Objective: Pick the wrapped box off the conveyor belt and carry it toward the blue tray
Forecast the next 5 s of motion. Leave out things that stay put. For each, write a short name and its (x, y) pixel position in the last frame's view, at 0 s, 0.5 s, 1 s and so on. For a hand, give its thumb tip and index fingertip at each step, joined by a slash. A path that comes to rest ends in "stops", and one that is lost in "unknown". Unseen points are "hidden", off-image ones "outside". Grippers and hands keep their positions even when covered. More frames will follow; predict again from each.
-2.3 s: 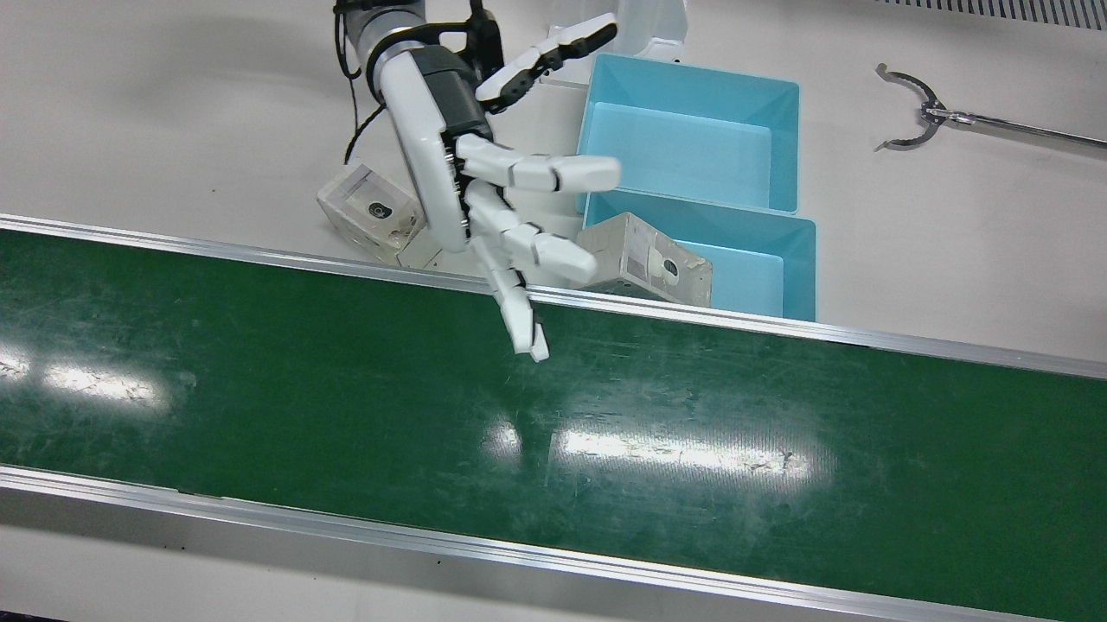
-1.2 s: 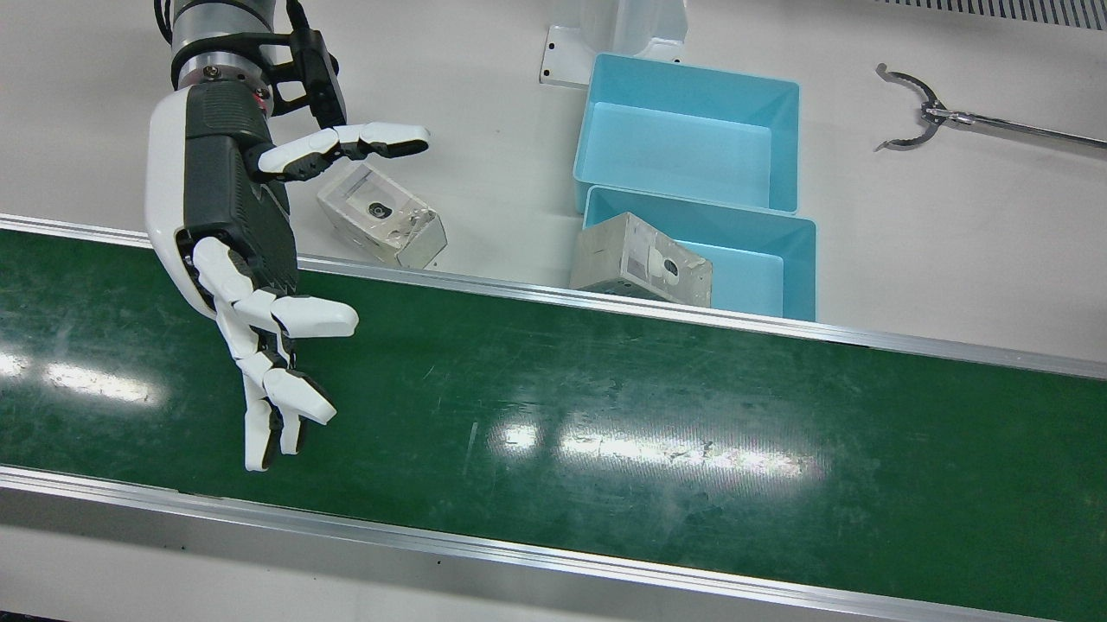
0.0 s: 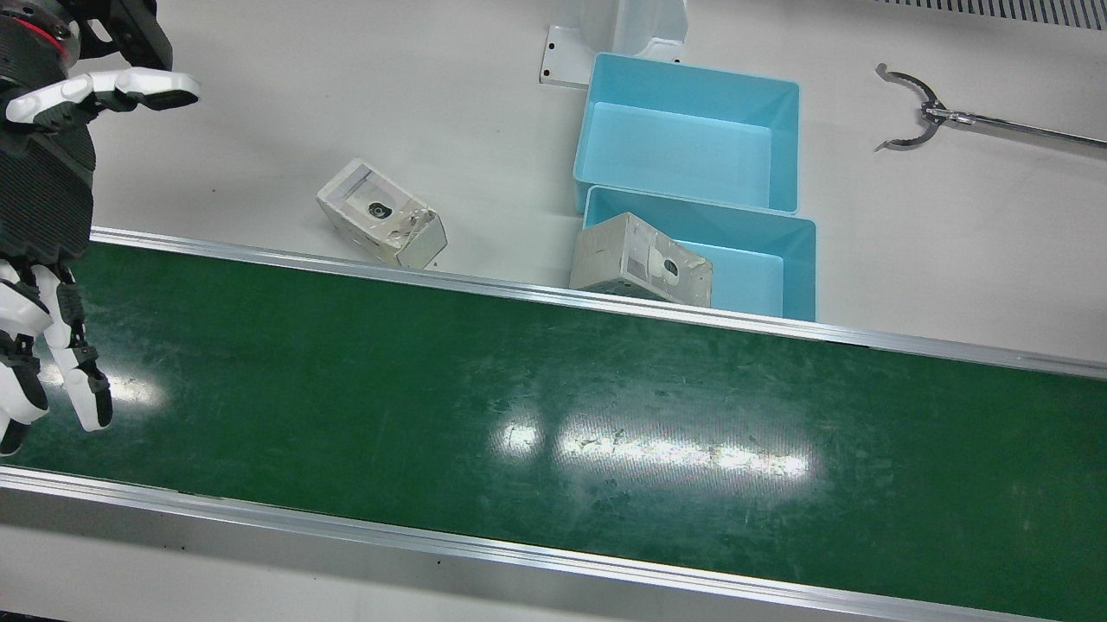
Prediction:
white plastic-wrapped box: hidden hidden hidden (1071, 491) (1059, 484) (1047, 478) (1029, 471) (1003, 465) (969, 458) (922, 452) (880, 446)
white five-fingered robot hand: (195, 90)/(47, 321) (179, 74)/(29, 324) (162, 58)/(11, 327) (152, 48)/(0, 328) outside outside outside outside outside (88, 171)/(11, 456) (89, 138)/(16, 427)

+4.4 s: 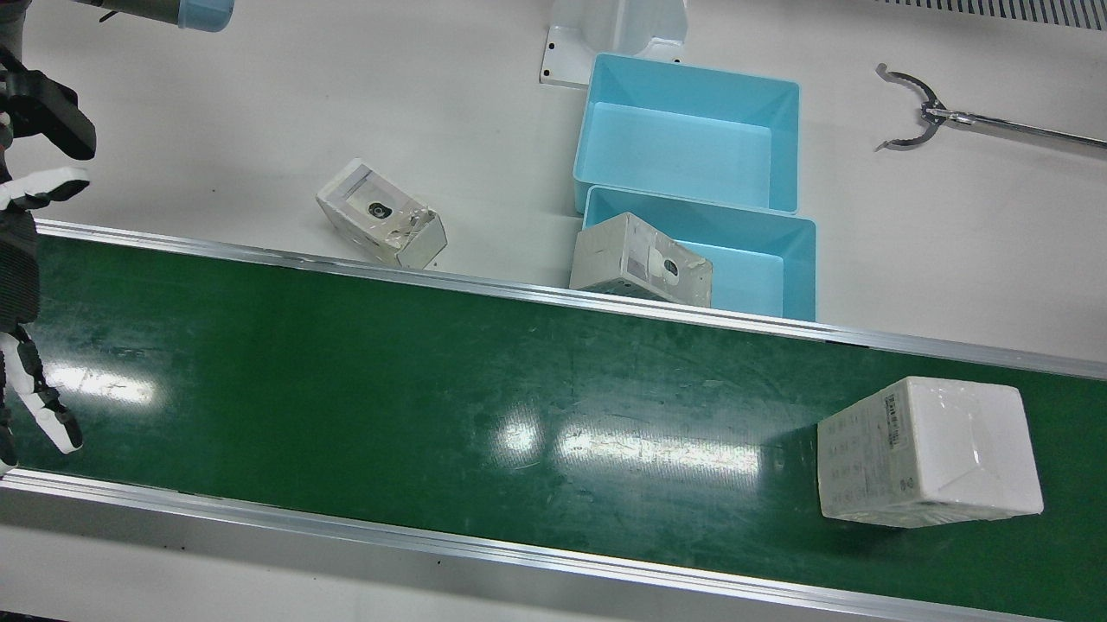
white plastic-wrapped box: (931, 453) (888, 447) (846, 441) (804, 435) (762, 428) (718, 422) (670, 416) (622, 409) (575, 403) (537, 398) (500, 393)
white five-fingered robot hand: (88, 178)/(10, 461) (89, 144)/(15, 433) (89, 117)/(18, 408) (82, 113)/(11, 399) (76, 109)/(5, 390) (71, 105)/(0, 384) outside outside outside (88, 107)/(19, 407) (174, 144)/(85, 424)

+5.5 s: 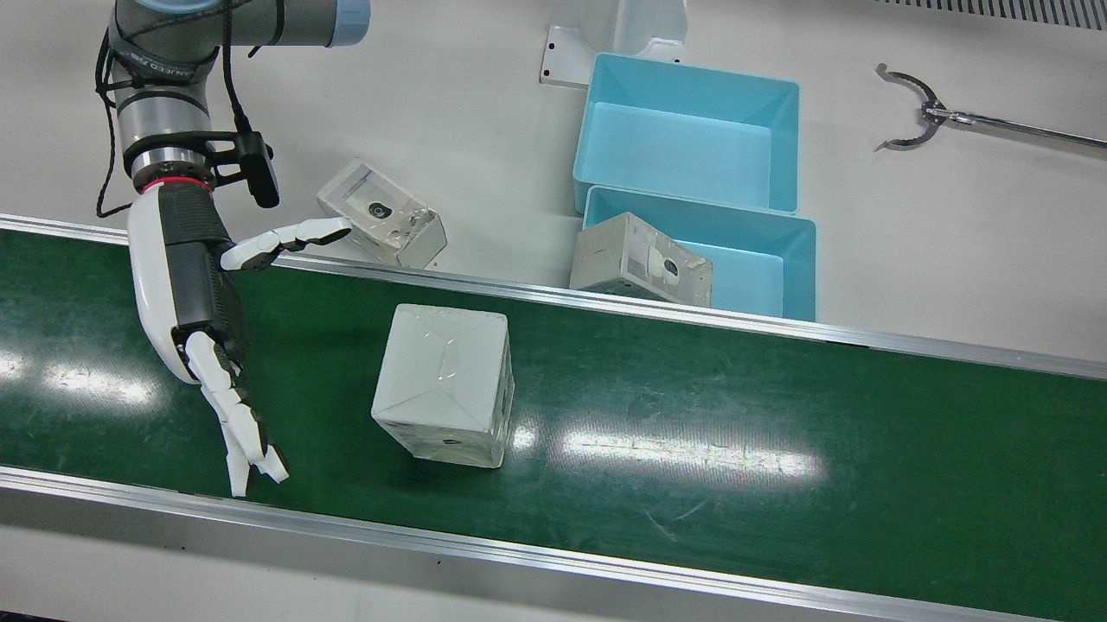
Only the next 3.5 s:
white plastic-wrapped box: (445, 385) (409, 375) (416, 299) (433, 205) (451, 112) (599, 59) (669, 46) (704, 41)
white five-fingered robot hand: (349, 226)/(259, 456) (400, 239)/(347, 446) (398, 180)/(392, 369) (383, 102)/(425, 276) (368, 24)/(459, 183) (521, 5)/(616, 117) (608, 3)/(694, 98) (656, 2)/(733, 90)

